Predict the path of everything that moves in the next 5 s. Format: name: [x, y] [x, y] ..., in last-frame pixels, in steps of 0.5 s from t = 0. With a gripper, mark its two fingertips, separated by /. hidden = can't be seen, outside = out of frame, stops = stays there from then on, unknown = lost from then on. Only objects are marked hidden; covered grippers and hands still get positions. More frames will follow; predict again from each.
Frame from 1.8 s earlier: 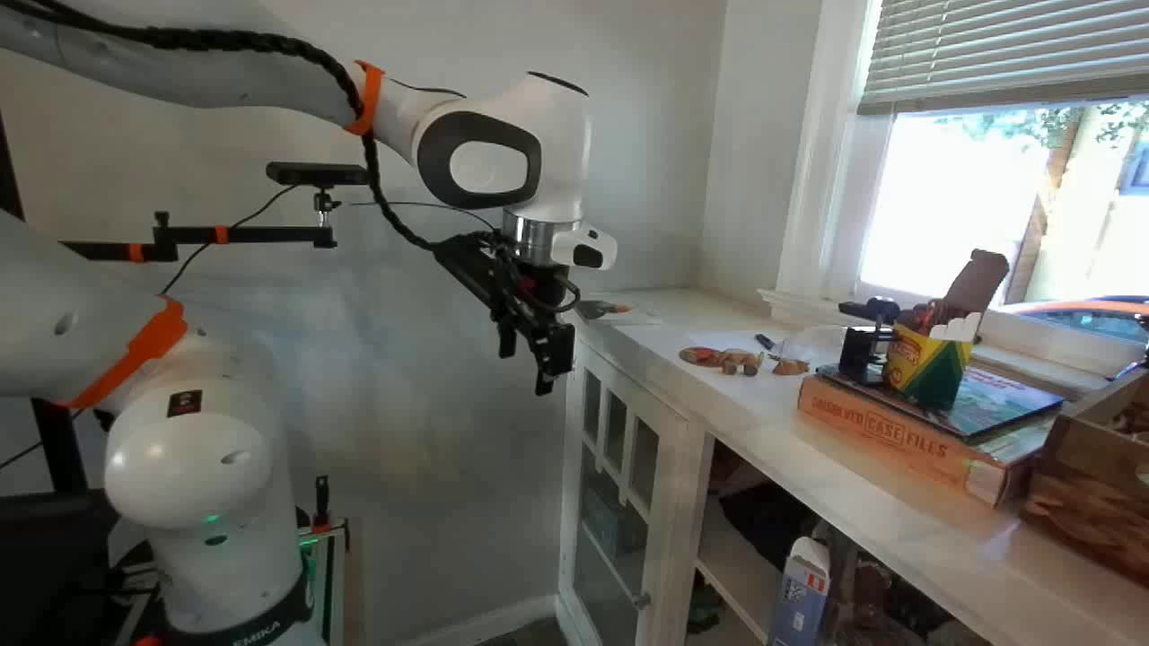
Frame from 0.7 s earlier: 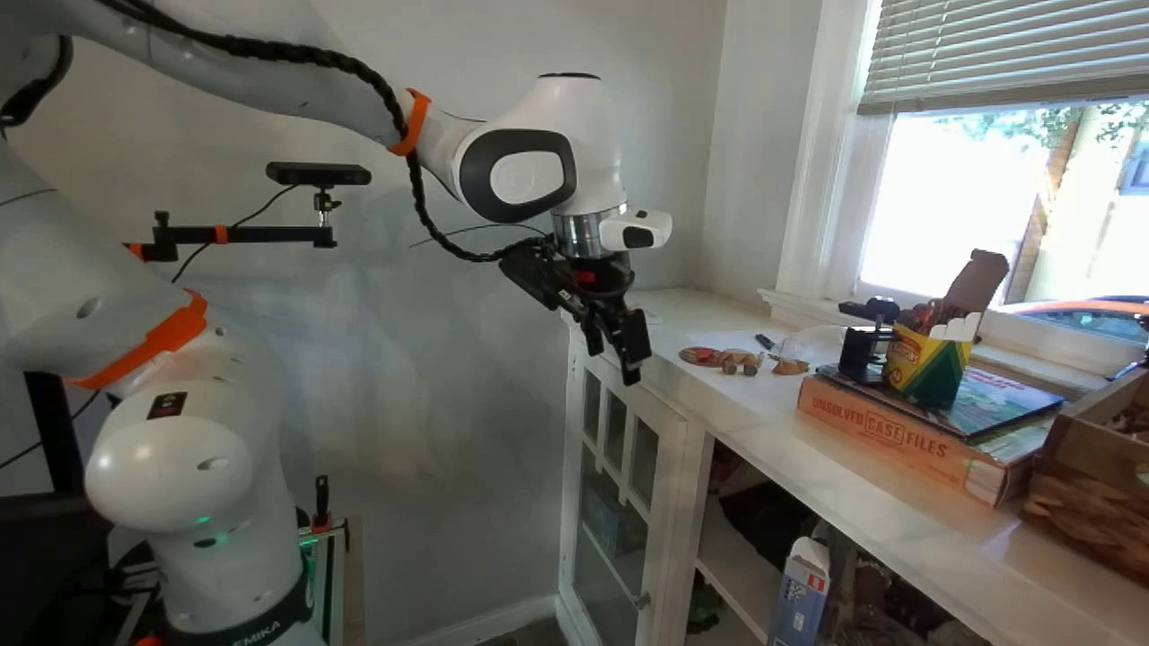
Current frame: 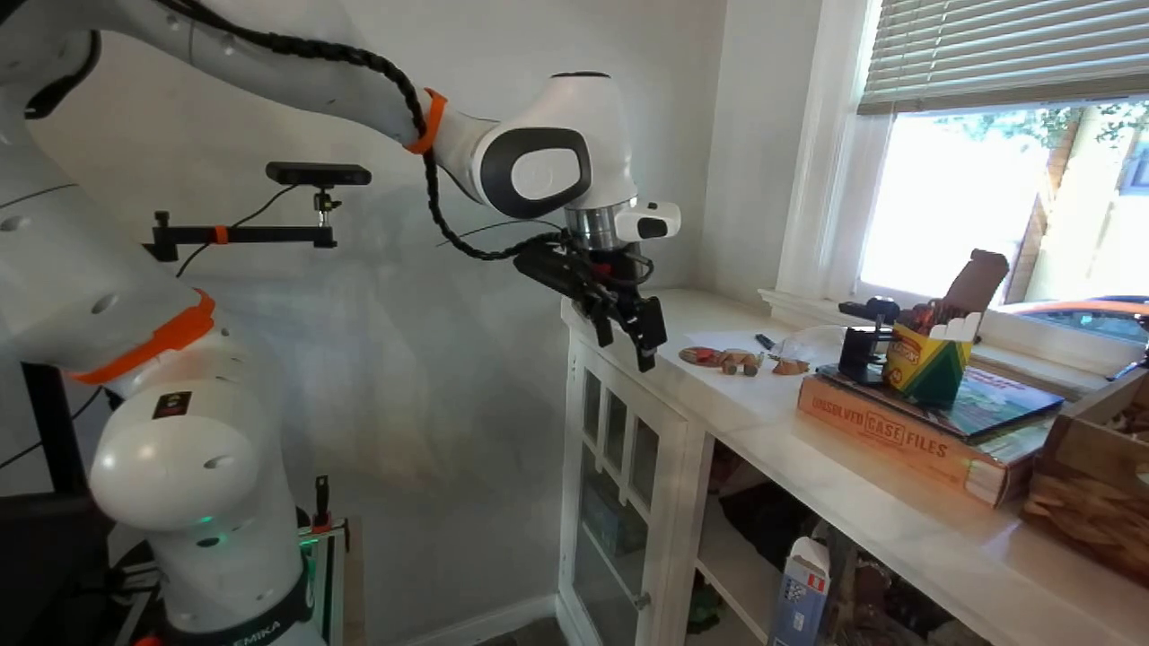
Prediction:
gripper: [647, 370]/[608, 348] [673, 374]/[638, 349] [704, 379]/[658, 359] [720, 380]/[673, 360] [733, 376]/[687, 357] [733, 375]/[689, 357] [734, 376]/[691, 357] [752, 366]/[708, 350] [746, 352]/[706, 335] [750, 360]/[712, 340] [756, 353]/[719, 334]

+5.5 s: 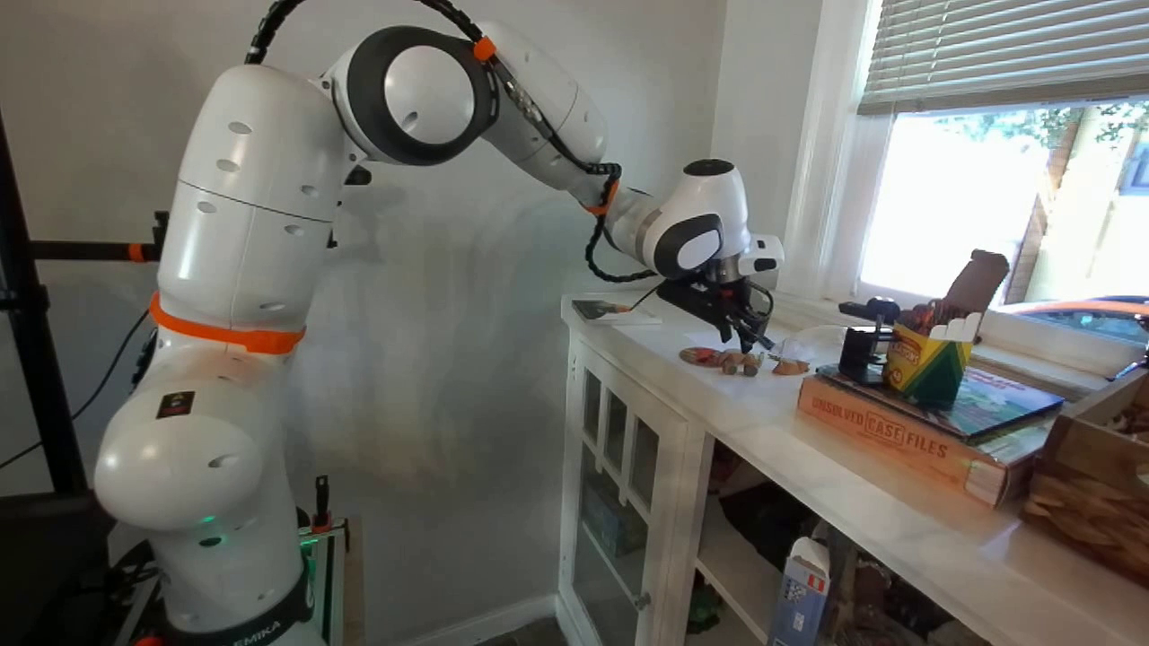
notched wooden block: [736, 359] [736, 359] [734, 359] [736, 352] [738, 345] [741, 357] [744, 370] [747, 381] stops
gripper: [747, 351]/[727, 341] [755, 354]/[722, 337] [745, 359]/[722, 347] [736, 360]/[725, 355] [744, 346]/[733, 341] [754, 338]/[743, 333] [750, 369]/[738, 363] [748, 385]/[737, 378] [755, 389]/[727, 372] [761, 379]/[722, 358] [756, 366]/[718, 346]

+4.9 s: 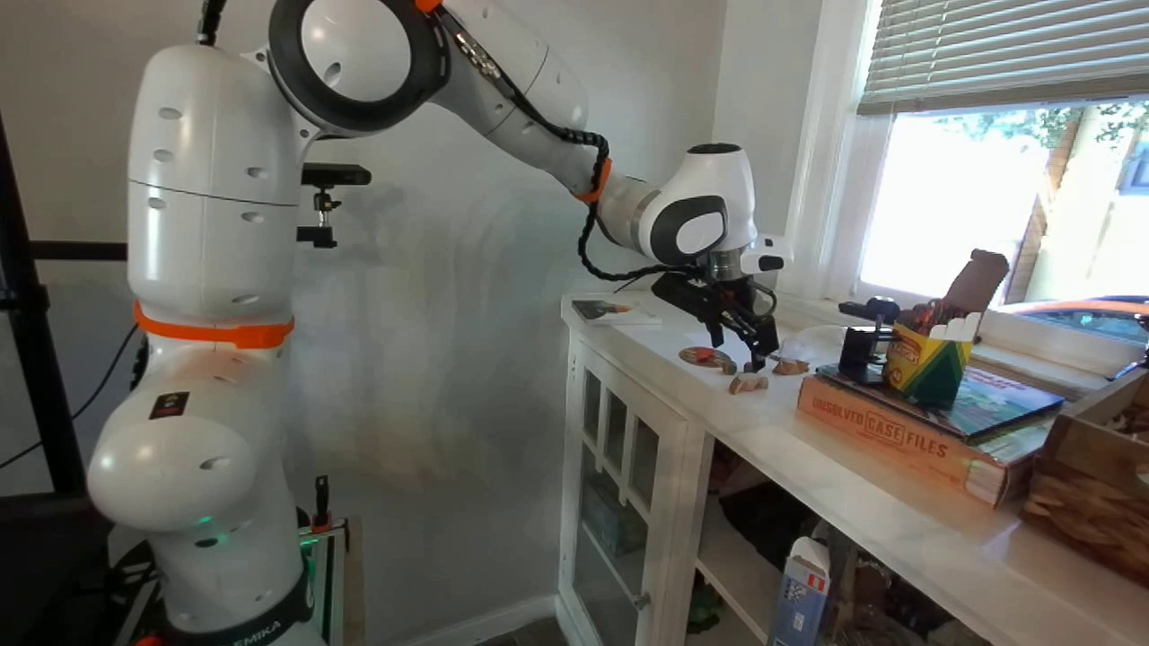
gripper: [758, 369]/[720, 348] [752, 366]/[716, 347] [742, 368]/[726, 359] [734, 363]/[734, 363] [747, 362]/[727, 351] [750, 365]/[714, 344] [736, 365]/[713, 352] [721, 360]/[720, 359] [730, 361]/[713, 352] stops

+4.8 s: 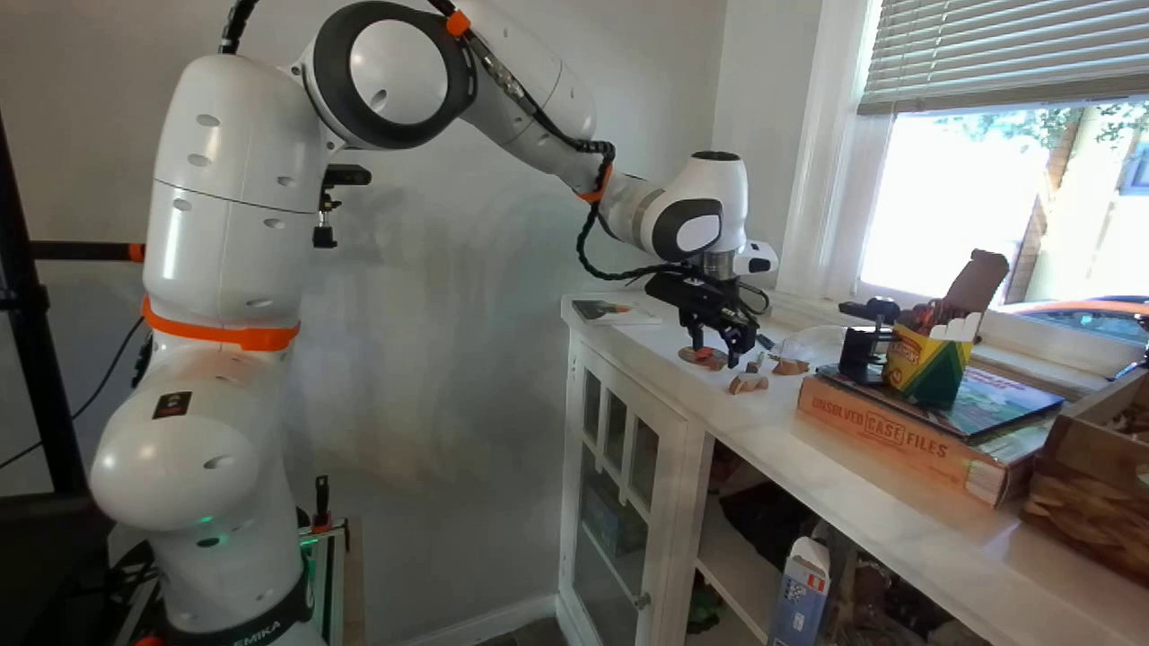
small wooden block: [715, 364] [715, 364] [715, 362] [715, 362] [716, 362] [720, 361] [724, 359] [732, 360] [741, 361] stops
gripper: [733, 366]/[699, 351] [723, 365]/[712, 360] [722, 360]/[721, 360] [731, 364]/[712, 356] [741, 363]/[706, 351] [728, 365]/[717, 361] [731, 364]/[721, 361] [751, 356]/[740, 353] [763, 359]/[752, 356] [764, 367]/[752, 363] [760, 371]/[748, 367]

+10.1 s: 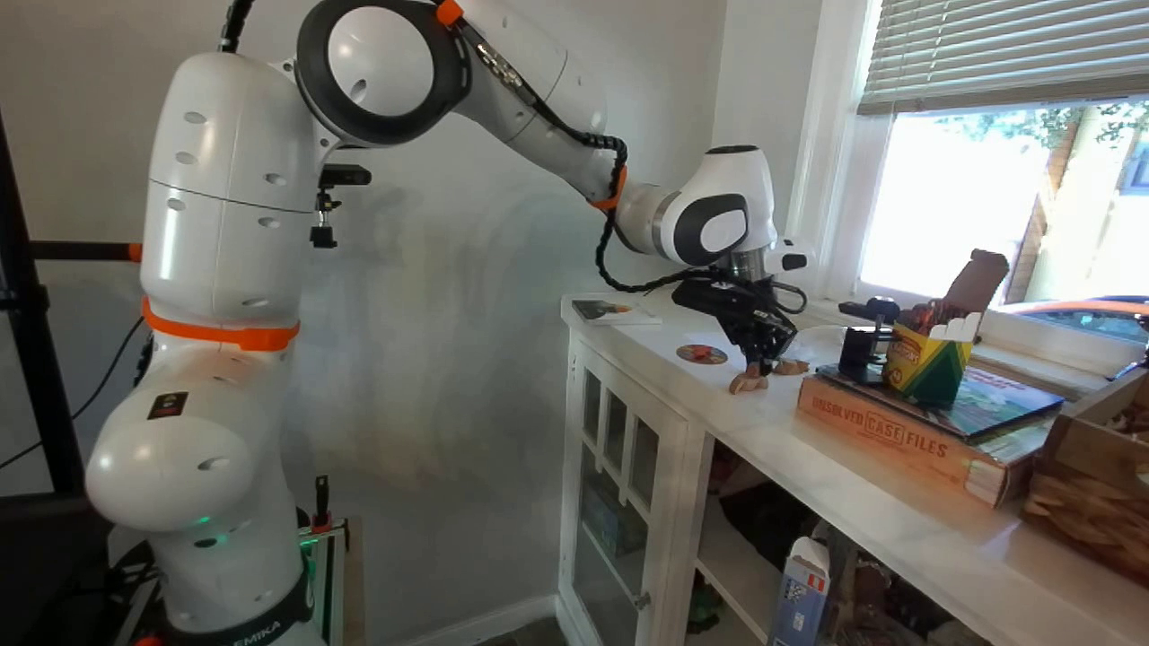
gripper: [766, 374]/[755, 370] [775, 377]/[745, 365] [780, 370]/[735, 354] [780, 361]/[734, 348] [776, 366]/[730, 352] [771, 370]/[730, 358] [772, 371]/[731, 358] [762, 366]/[741, 359] [752, 365]/[752, 365] [765, 368]/[741, 360] [776, 366]/[732, 353]

